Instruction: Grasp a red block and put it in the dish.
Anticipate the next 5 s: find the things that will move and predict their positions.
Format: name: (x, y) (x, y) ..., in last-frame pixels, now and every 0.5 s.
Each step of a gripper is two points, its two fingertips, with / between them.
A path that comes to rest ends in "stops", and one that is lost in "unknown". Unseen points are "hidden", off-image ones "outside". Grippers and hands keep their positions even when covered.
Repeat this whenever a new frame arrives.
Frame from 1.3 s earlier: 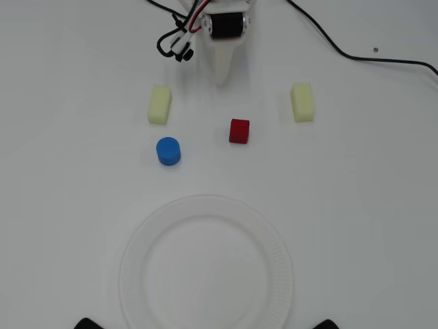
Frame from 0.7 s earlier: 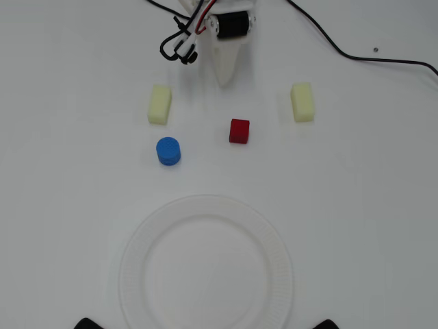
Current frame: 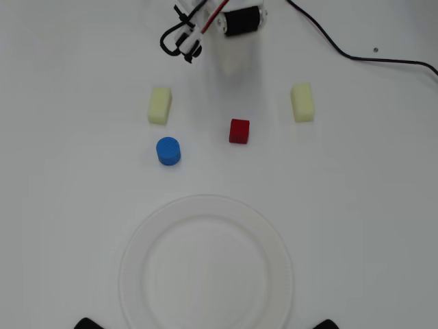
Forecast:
red block: (240, 131) (240, 131) (240, 131) (240, 131) (237, 125) (230, 127) (220, 157) (210, 188) (207, 211) (212, 223) (216, 233)
white robot gripper: (231, 75)/(230, 71) (277, 136)/(268, 105) (254, 153)/(248, 116) (241, 159)/(236, 121) (239, 143)/(234, 116) (230, 139)/(228, 123) (220, 171)/(220, 153) (210, 202)/(211, 182) (206, 209)/(207, 183) (212, 179)/(211, 141) (217, 151)/(214, 105)

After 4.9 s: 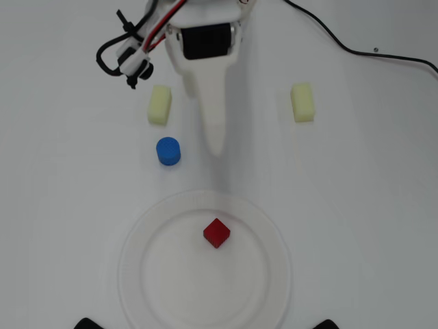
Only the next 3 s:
white robot gripper: (217, 155)/(214, 107) (217, 135)/(214, 97) (218, 116)/(214, 86) (215, 96)/(213, 80) (211, 84)/(211, 81) stops

